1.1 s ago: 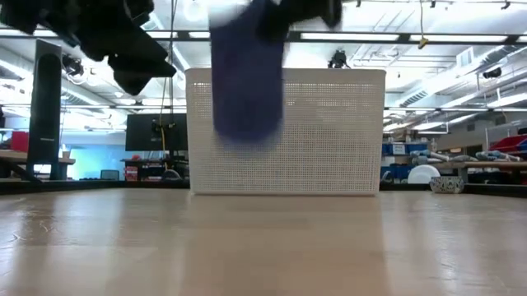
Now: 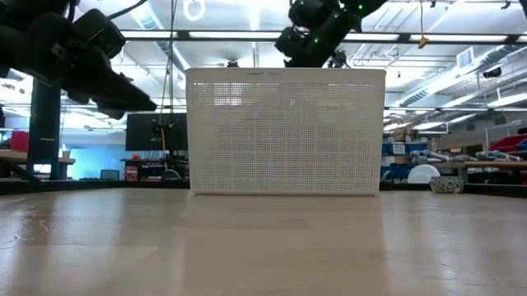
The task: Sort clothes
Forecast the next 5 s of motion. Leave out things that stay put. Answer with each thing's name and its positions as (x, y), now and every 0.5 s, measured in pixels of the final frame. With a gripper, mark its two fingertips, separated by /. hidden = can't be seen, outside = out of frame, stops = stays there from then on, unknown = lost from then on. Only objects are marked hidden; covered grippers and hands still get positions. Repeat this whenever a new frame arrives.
robot's left gripper: (155, 108)/(148, 100) (157, 99)/(150, 91) (158, 98)/(150, 90) (166, 93)/(159, 85) (159, 98)/(153, 91) (143, 102)/(137, 95) (138, 90)/(132, 83) (137, 84)/(130, 77) (137, 80)/(129, 72) (136, 79)/(128, 71) (129, 73)/(117, 66)
robot's right gripper: (279, 98)/(282, 100) (307, 75)/(314, 82) (346, 40)/(349, 52) (349, 60)/(349, 75) (370, 34)/(365, 52) (414, 0)/(401, 21) (423, 63)/(411, 79) (429, 102)/(421, 114) (413, 141)/(408, 147) (411, 147)/(407, 152) (410, 146)/(406, 151)

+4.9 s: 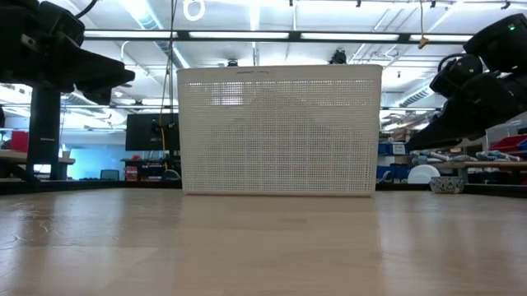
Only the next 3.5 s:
robot's left gripper: (133, 76)/(123, 68) (140, 77)/(132, 72) (141, 77)/(132, 73) (145, 78)/(138, 74) stops

